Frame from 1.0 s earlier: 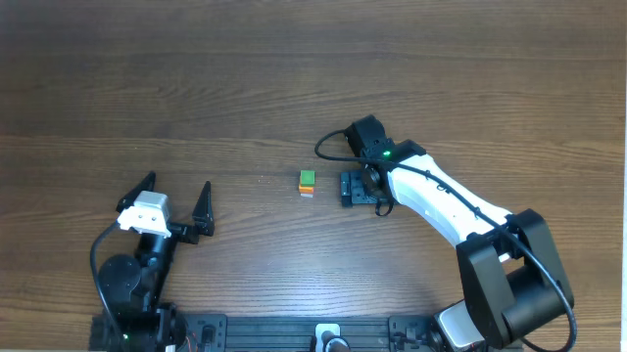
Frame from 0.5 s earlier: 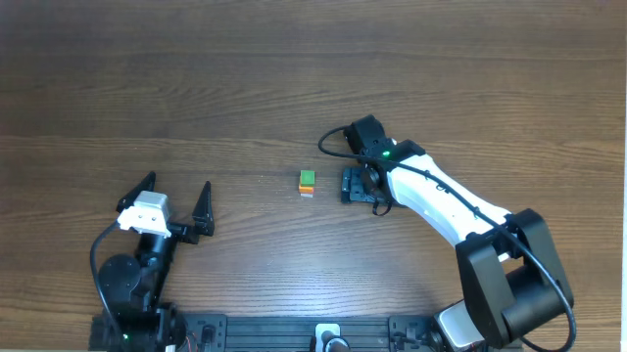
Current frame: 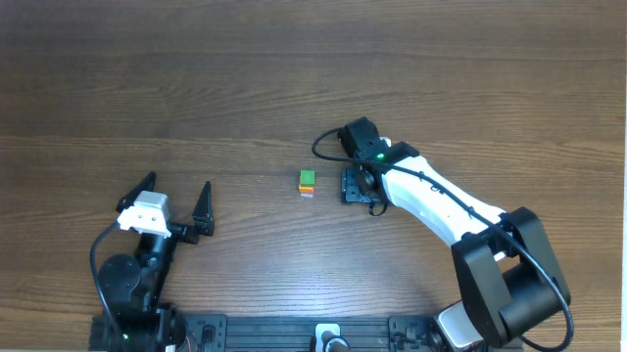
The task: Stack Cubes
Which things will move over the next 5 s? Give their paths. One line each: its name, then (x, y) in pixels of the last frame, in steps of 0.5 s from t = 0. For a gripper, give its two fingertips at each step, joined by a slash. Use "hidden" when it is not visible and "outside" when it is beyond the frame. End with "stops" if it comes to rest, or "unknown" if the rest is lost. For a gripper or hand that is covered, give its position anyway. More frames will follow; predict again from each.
robot's right gripper: (351, 191)/(382, 192) (354, 194)/(377, 194) (361, 193)/(369, 193) (359, 184)/(363, 183) (319, 168)/(324, 168) (307, 176)/(312, 176) (305, 176)/(310, 176) stops

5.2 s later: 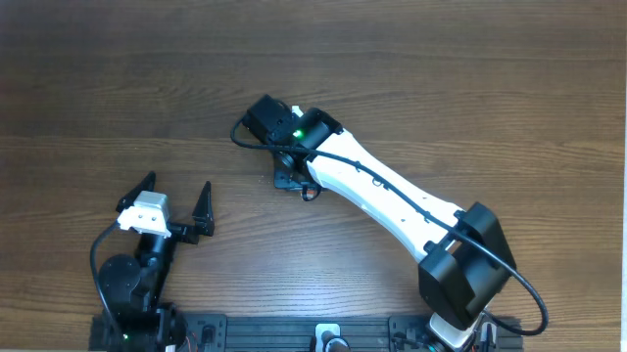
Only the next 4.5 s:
robot's right gripper: (299, 178)/(312, 177) (281, 178)/(328, 177) (292, 158)/(341, 156) (412, 97)/(471, 104) (458, 148)/(520, 156) (447, 179)/(507, 181) (431, 175)/(486, 174) (428, 178)/(482, 178) stops

